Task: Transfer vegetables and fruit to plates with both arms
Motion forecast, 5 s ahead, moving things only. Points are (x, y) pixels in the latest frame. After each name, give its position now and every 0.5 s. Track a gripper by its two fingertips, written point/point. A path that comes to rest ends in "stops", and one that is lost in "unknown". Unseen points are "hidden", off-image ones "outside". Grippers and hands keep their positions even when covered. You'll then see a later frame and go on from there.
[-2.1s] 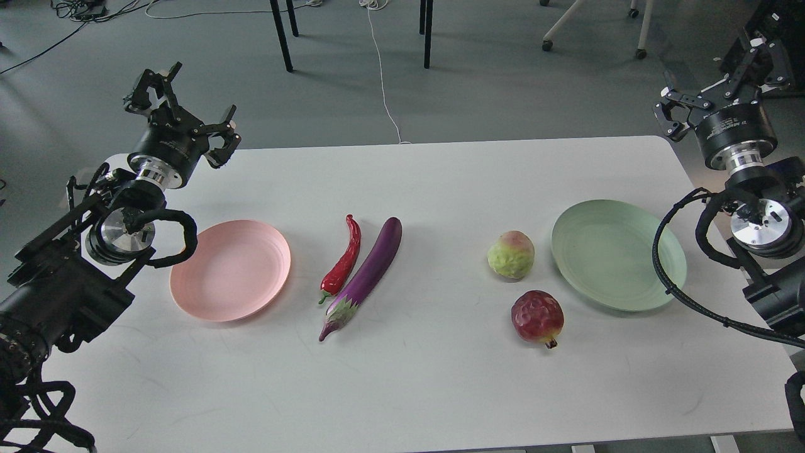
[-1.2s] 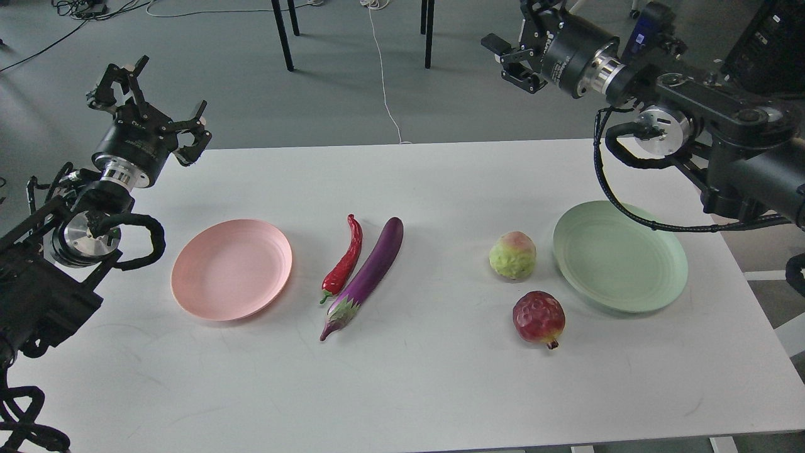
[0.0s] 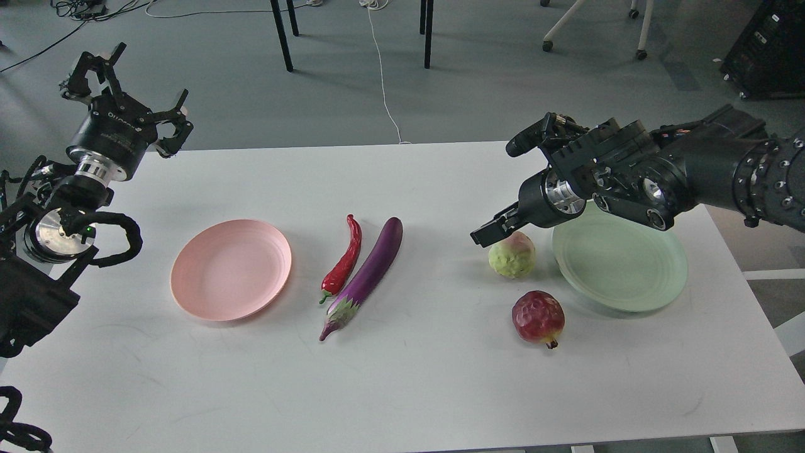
green-pink round fruit: (512, 255) (512, 255) (538, 235) (611, 217) (642, 245) (638, 242) hidden hidden hidden (636, 239) (636, 238)
red pomegranate: (537, 317) (537, 317) (537, 317) (537, 317) (537, 317) (537, 317) (537, 317) (537, 317) (541, 306) (566, 271) (624, 255)
robot's left gripper: (119, 46)/(178, 88) (123, 57)/(180, 98) (121, 57)/(178, 97) (115, 54)/(173, 95) (119, 54)/(176, 95) (118, 56)/(176, 97) (111, 54)/(169, 95) (108, 60)/(165, 100) (101, 67)/(158, 107) (102, 67)/(160, 106) (108, 70)/(165, 109)
robot's right gripper: (481, 238)/(514, 215) (500, 260)/(530, 238) (509, 233)/(532, 216) (608, 224)/(635, 211) (635, 254)/(674, 237) (630, 232)/(670, 209) (550, 272)/(582, 241) (535, 316)/(560, 288) (527, 325)/(543, 305) (548, 269)/(566, 250) (619, 258)/(646, 237)

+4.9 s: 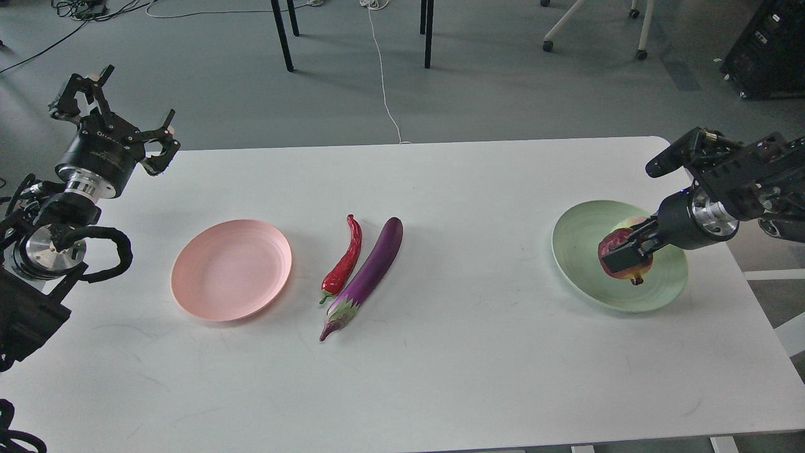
red pomegranate: (625, 254) (620, 260) (632, 263) (651, 270) (645, 281) stops
purple eggplant: (366, 277) (366, 277) (366, 277) (366, 277) (366, 277) (366, 277) (366, 277) (365, 278) (334, 255) (243, 246) (241, 264)
robot's left gripper: (107, 69)/(164, 108) (106, 69)/(164, 108) (111, 29)/(171, 74) (201, 6)/(227, 68) (385, 163)/(348, 161) (413, 259)/(383, 228) (388, 275)/(359, 247) (383, 268)/(380, 266) (357, 235)/(352, 231) (236, 230)/(224, 225) (245, 248)/(212, 237)
robot's right gripper: (611, 257)/(636, 237) (608, 258)/(644, 233) (548, 140)/(586, 138) (572, 56)/(585, 90) (710, 34)/(661, 86) (745, 62)/(684, 108) (741, 65)/(680, 110) (746, 61)/(684, 107) (750, 60)/(688, 106) (745, 58)/(683, 103) (743, 58)/(682, 104)

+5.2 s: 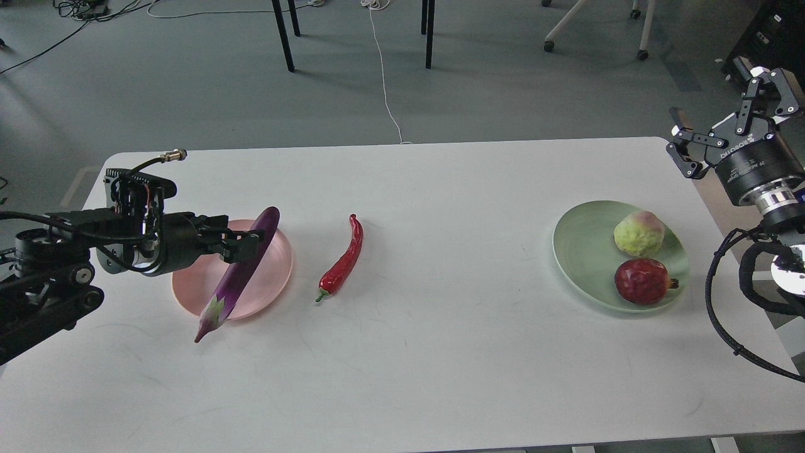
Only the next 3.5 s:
red chili pepper: (345, 260) (345, 260) (344, 260) (345, 260) (338, 251) (304, 237) (266, 246) (228, 256)
robot's left gripper: (254, 230)/(220, 219) (377, 235)/(349, 213) (373, 257)/(347, 235) (355, 267)/(339, 253) (358, 261)/(352, 255) (273, 239)/(265, 231) (207, 244)/(193, 235) (221, 256)/(185, 234)
robot's right gripper: (742, 59)/(681, 105) (753, 56)/(691, 103) (753, 57)/(691, 104) (753, 57)/(691, 103) (754, 56)/(691, 103) (771, 52)/(707, 100) (769, 53)/(705, 101) (770, 47)/(706, 95)

